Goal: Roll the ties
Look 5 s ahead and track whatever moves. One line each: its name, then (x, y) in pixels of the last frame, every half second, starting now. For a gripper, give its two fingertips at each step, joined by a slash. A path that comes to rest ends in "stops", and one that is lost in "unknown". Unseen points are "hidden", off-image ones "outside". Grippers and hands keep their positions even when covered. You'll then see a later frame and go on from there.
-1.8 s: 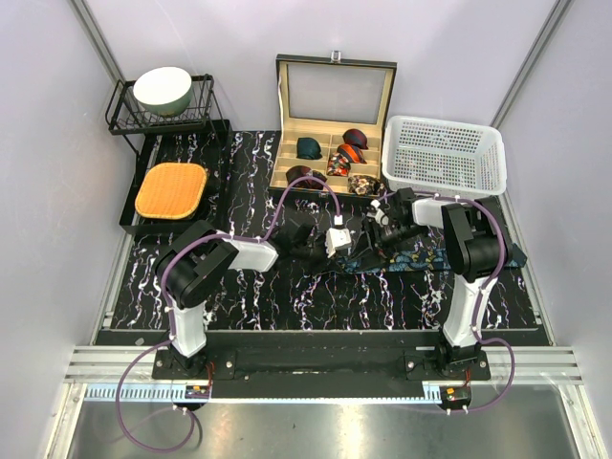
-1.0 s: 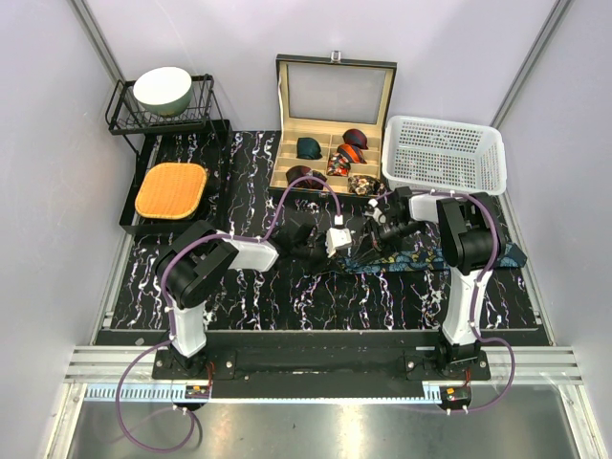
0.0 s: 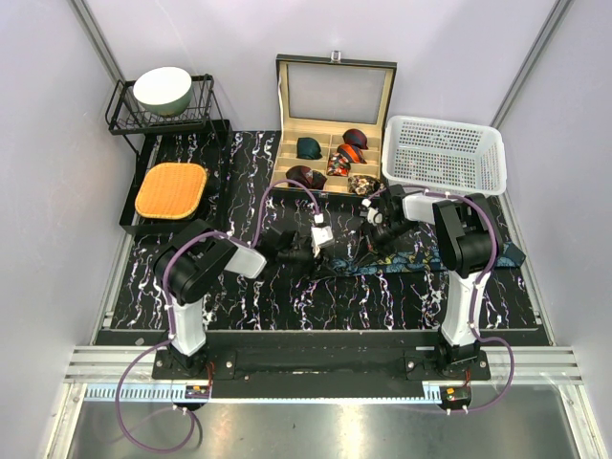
left gripper: (336, 275)/(339, 259) (340, 273)/(343, 261) (341, 273)/(344, 262) (341, 272)/(344, 262) (342, 270)/(345, 262) (343, 270)/(346, 262) (344, 271)/(346, 262) (348, 276)/(351, 260) (351, 281)/(354, 257) (349, 281)/(350, 254) (346, 277)/(343, 251)
right gripper: (354, 263)/(359, 266) (353, 262)/(358, 266) (354, 262)/(359, 265) (356, 261)/(360, 265) (371, 249)/(380, 255) (381, 246)/(390, 253) (379, 252)/(387, 258) (371, 256)/(378, 261) (363, 260)/(369, 263) (359, 262)/(364, 264) (359, 263)/(363, 266)

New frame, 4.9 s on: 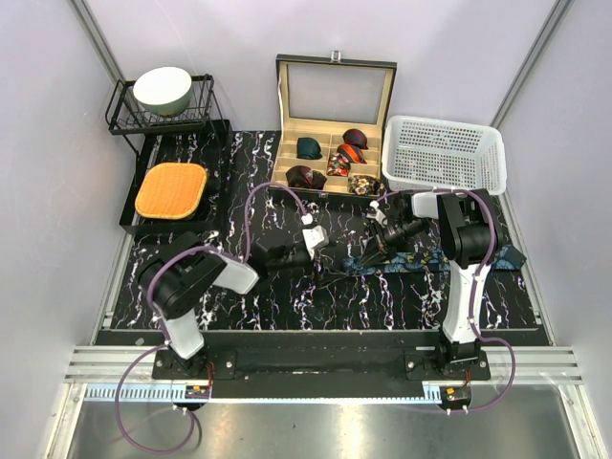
left gripper: (345, 276)/(342, 251) (353, 281)/(352, 257) (356, 277)/(355, 260) (355, 275)/(354, 262) (354, 278)/(353, 257) (347, 278)/(349, 257) (344, 277)/(348, 258) (348, 278)/(350, 257) (344, 275)/(347, 258) (337, 270)/(340, 261) (336, 267)/(338, 260)
right gripper: (359, 263)/(363, 266) (359, 263)/(363, 266) (358, 263)/(362, 266) (357, 264)/(362, 266) (357, 263)/(362, 265) (358, 261)/(362, 264) (357, 261)/(362, 264) (357, 261)/(362, 264) (357, 261)/(361, 264) (357, 260)/(362, 263) (369, 248)/(378, 253)

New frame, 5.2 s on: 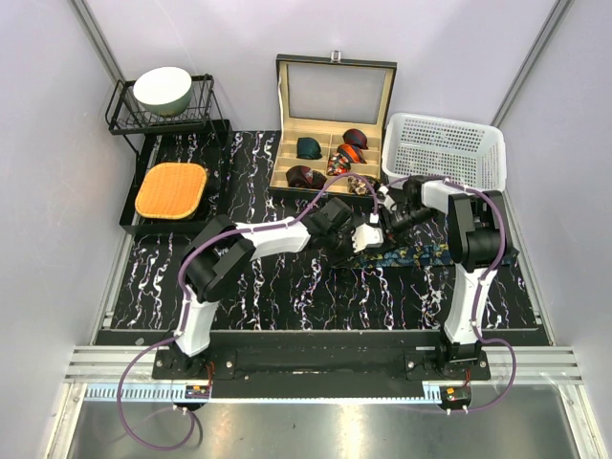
blue floral tie: (430, 256) (430, 256) (430, 256) (430, 256) (430, 256) (426, 258) (424, 263) stops
left gripper: (337, 267)/(338, 259) (337, 268)/(338, 259) (339, 272)/(341, 257) (349, 274)/(350, 254) (352, 270)/(353, 257) (345, 271)/(347, 261) (337, 269)/(340, 260) (333, 269)/(336, 260) (333, 269)/(336, 260) (334, 272)/(337, 257) (343, 274)/(345, 256)
right gripper: (376, 240)/(386, 248) (369, 245)/(379, 251) (363, 254)/(370, 258) (361, 260)/(366, 263) (363, 260)/(368, 262) (367, 255)/(374, 258) (370, 251)/(377, 254) (376, 238)/(386, 245) (367, 243)/(378, 250) (356, 255)/(363, 260) (353, 258)/(359, 262)

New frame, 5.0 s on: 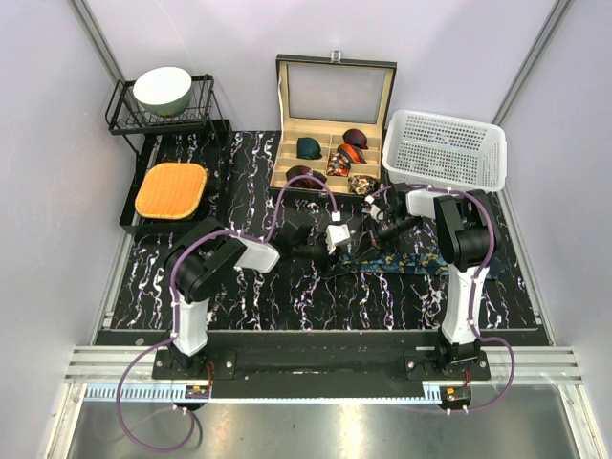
blue floral tie: (422, 265) (417, 264) (414, 263) (414, 263) (413, 263) (412, 262) (410, 261) (408, 258) stops
left gripper: (343, 274)/(345, 256) (335, 271)/(338, 259) (331, 269)/(334, 260) (332, 269)/(334, 259) (342, 274)/(344, 256) (347, 272)/(349, 258) (342, 270)/(344, 260) (337, 269)/(339, 260) (335, 269)/(337, 260) (336, 270)/(339, 259) (348, 270)/(349, 254)
right gripper: (353, 258)/(359, 262) (352, 254)/(363, 260) (357, 248)/(370, 256) (359, 250)/(369, 255) (351, 262)/(358, 265) (353, 263)/(358, 266) (361, 260)/(368, 263) (368, 252)/(376, 257) (370, 243)/(381, 249) (362, 248)/(370, 253) (358, 255)/(364, 258)

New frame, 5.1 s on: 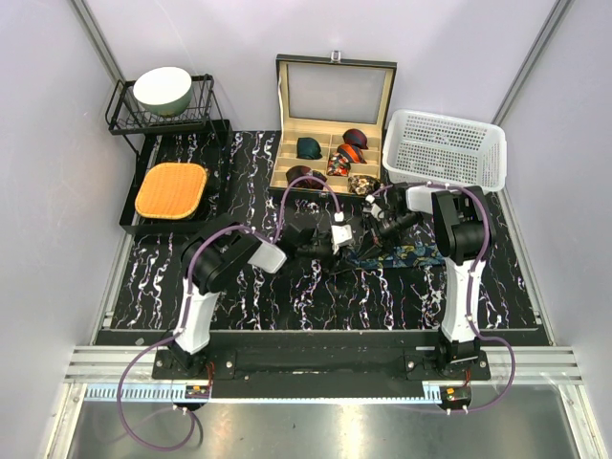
blue floral tie: (404, 255) (404, 257) (404, 257) (403, 260) (403, 262) (403, 261) (402, 262) (401, 267) (402, 268) (400, 271) (396, 278)
left gripper: (351, 271)/(351, 253) (340, 268)/(342, 259) (339, 268)/(341, 258) (346, 270)/(347, 256) (342, 270)/(344, 258) (339, 270)/(342, 259) (347, 275)/(349, 257) (345, 274)/(347, 259) (342, 274)/(345, 261) (344, 274)/(347, 259) (349, 274)/(352, 257)
right gripper: (357, 256)/(362, 259) (366, 249)/(375, 255) (366, 248)/(375, 254) (362, 256)/(368, 260) (360, 256)/(369, 262) (364, 251)/(373, 257) (361, 259)/(367, 263) (360, 260)/(369, 266) (364, 255)/(374, 261) (365, 257)/(373, 261) (362, 268)/(368, 270)

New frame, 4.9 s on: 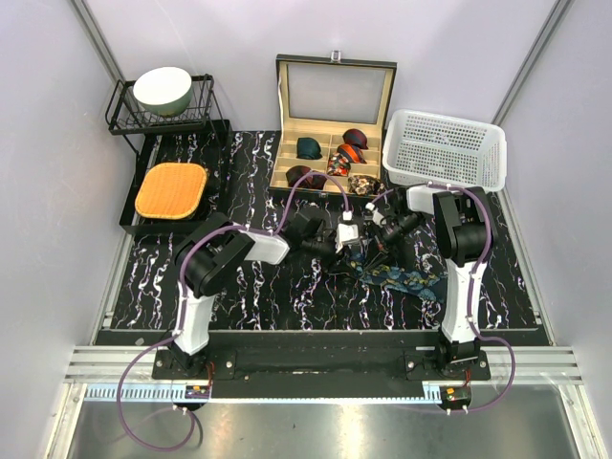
blue floral tie: (396, 278) (397, 278) (397, 278) (397, 276) (395, 273) (391, 266) (386, 258) stops
left gripper: (349, 273)/(352, 257) (348, 277)/(352, 259) (348, 280)/(352, 260) (345, 281)/(350, 262) (339, 278)/(345, 264) (335, 273)/(339, 263) (333, 268)/(336, 258) stops
right gripper: (362, 268)/(368, 270) (363, 267)/(369, 269) (363, 266)/(370, 269) (365, 264)/(372, 267) (369, 259)/(377, 263) (369, 254)/(380, 258) (366, 249)/(377, 254) (365, 247)/(376, 252) (364, 244)/(375, 250) (360, 245)/(370, 252) (358, 252)/(368, 258)

